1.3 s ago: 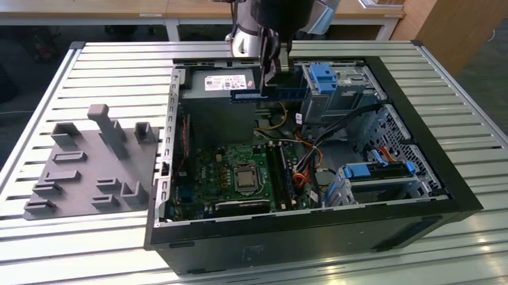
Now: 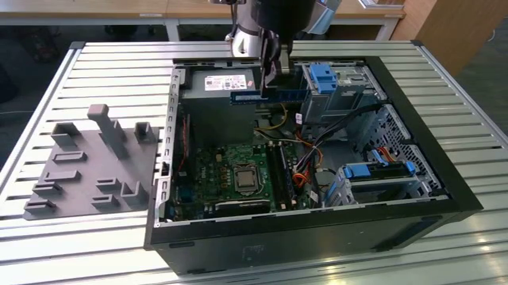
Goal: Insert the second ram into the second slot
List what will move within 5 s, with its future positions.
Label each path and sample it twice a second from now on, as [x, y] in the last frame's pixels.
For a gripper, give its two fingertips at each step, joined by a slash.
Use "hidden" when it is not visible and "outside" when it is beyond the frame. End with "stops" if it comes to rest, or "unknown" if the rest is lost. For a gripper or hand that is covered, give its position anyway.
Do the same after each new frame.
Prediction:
blue RAM stick: [269, 97] [269, 97] [270, 98] [270, 99] [270, 99] [270, 100] [270, 101] [270, 101] [270, 101] [271, 102] [271, 107]
gripper: [268, 94]/[268, 95] [268, 95]/[268, 96] [268, 95]/[268, 96] [268, 96]/[268, 97] [268, 96]/[269, 97] [269, 97]/[269, 98] [269, 97]/[269, 98] [269, 97]/[269, 98] [269, 97]/[269, 98] [269, 99]/[269, 100] [270, 104]/[270, 105]

